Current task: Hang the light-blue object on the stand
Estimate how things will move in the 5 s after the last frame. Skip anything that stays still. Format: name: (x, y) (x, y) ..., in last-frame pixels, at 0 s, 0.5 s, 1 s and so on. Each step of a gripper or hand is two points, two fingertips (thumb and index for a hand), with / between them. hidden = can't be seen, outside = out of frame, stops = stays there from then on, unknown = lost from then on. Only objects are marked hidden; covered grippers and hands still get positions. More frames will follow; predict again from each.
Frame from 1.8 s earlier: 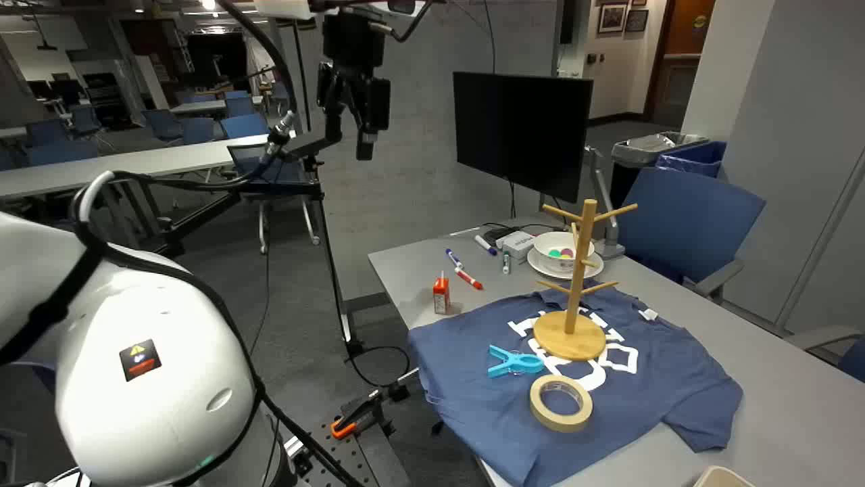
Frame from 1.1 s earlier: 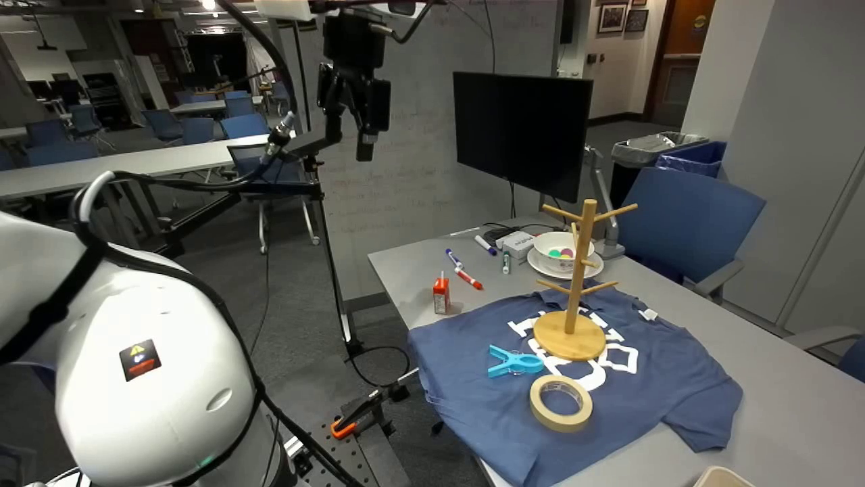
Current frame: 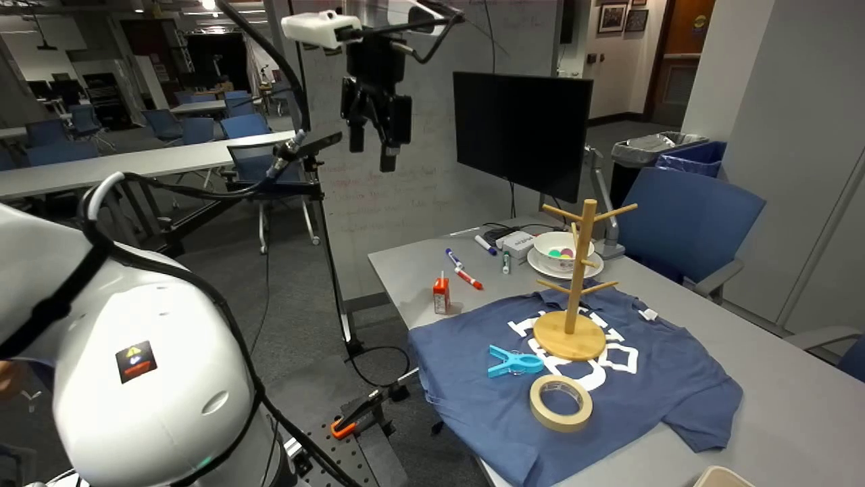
operator's hand: (16, 363)/(28, 372) (42, 387)/(54, 402) (36, 379)/(46, 397) (29, 370)/(36, 389) (32, 378)/(42, 394) (44, 404)/(56, 415) outside outside outside (42, 390)/(55, 403) (46, 397)/(58, 410)
gripper: (390, 171)/(361, 153) (436, 218)/(409, 198) (472, 271)/(449, 249) (475, 278)/(453, 256) (477, 289)/(455, 266) (495, 313)/(475, 288) (519, 330)/(504, 302) (520, 347)/(508, 318) (513, 358)/(504, 329) (511, 364)/(502, 335) (513, 372)/(504, 342)

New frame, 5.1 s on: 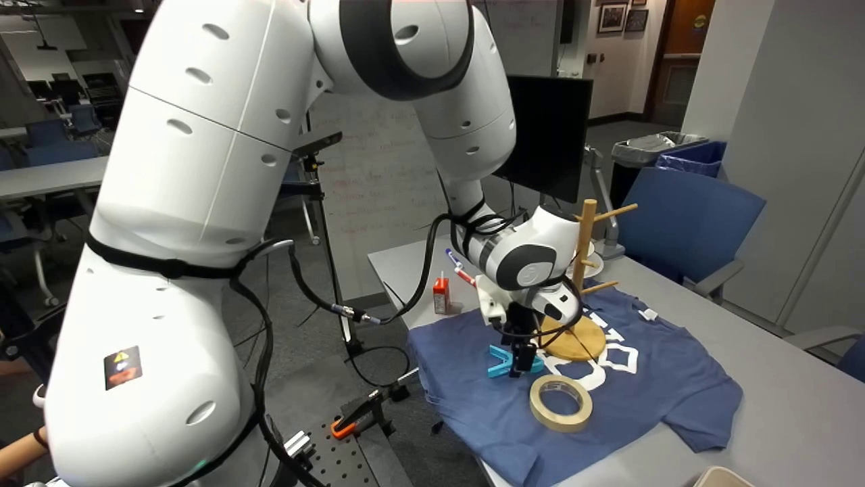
light-blue clip: (515, 363) (515, 363) (515, 363) (514, 362) (500, 359) (493, 344) (485, 329) (494, 315) (502, 301) (510, 293) (514, 294)
operator's hand: (47, 400)/(60, 413) outside outside (37, 385)/(51, 398) (28, 366)/(38, 382) (23, 362)/(32, 375) (18, 357)/(26, 368) outside outside outside outside
gripper: (514, 375)/(506, 346) (518, 377)/(511, 347) (516, 381)/(510, 354) (516, 378)/(511, 358) (499, 375)/(494, 356) (481, 362)/(475, 345) (489, 341)/(482, 326) (510, 324)/(502, 311) (517, 311)/(509, 299) (513, 297)/(504, 286) (518, 294)/(509, 284)

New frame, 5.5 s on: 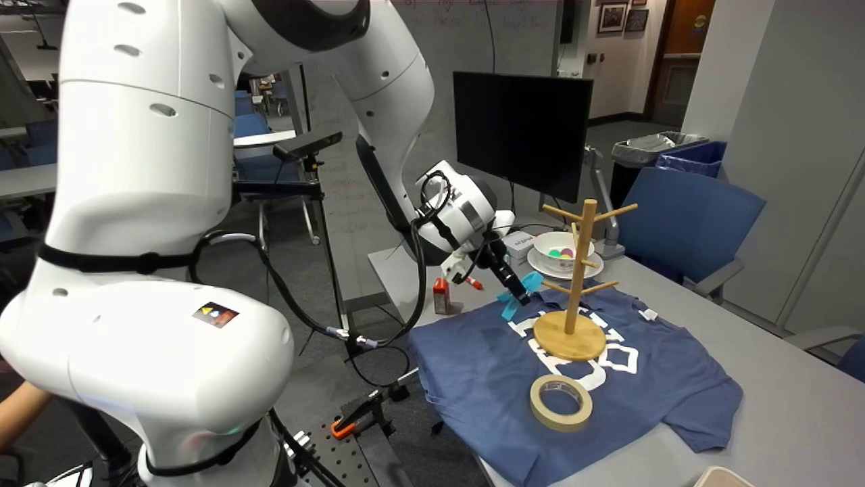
light-blue clip: (519, 295) (523, 294) (529, 297) (534, 300) (555, 309) stops
gripper: (526, 302)/(516, 291) (527, 300)/(517, 290) (534, 304)/(524, 293) (539, 307)/(529, 296) (537, 314)/(523, 296) (520, 322)/(505, 305) (513, 320)/(497, 304) (511, 305)/(496, 291) (492, 278)/(479, 267) (480, 267)/(469, 257) (480, 267)/(469, 257)

